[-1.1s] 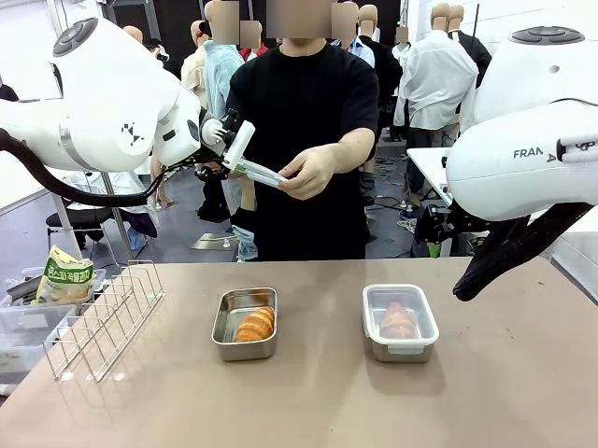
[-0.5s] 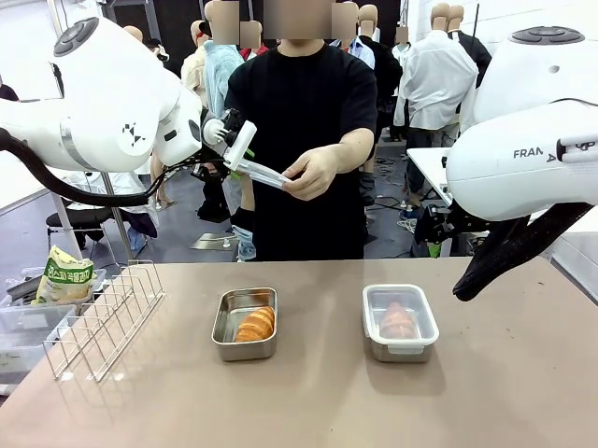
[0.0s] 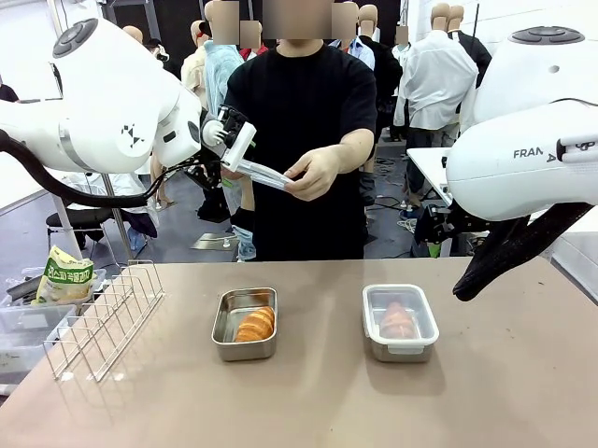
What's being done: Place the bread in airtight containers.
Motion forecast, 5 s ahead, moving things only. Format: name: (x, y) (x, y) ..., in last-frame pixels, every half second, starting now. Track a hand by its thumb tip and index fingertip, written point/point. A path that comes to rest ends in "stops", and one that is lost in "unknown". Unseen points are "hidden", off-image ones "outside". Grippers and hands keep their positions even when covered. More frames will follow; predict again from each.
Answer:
clear plastic lid with white rim: (263, 174) (264, 175) (265, 173) (260, 210) (253, 257) (246, 304) (245, 314) stops
human hand on the left: (239, 161)/(242, 175) (240, 161)/(243, 175) (241, 161)/(245, 174) (236, 200)/(236, 212) (230, 249)/(224, 260) (224, 298)/(213, 308) (246, 282)/(237, 297) (250, 264)/(251, 283) (230, 266)/(237, 281) (226, 263)/(226, 275) (240, 260)/(233, 270)
human hand on the right: (285, 175)/(285, 187) (285, 176)/(286, 189) (287, 173)/(285, 184) (283, 208)/(284, 220) (278, 253)/(283, 265) (274, 298)/(282, 311) (252, 317)/(255, 340) (232, 324)/(235, 355) (249, 308)/(258, 334) (311, 265)/(318, 279) (354, 247)/(360, 254)

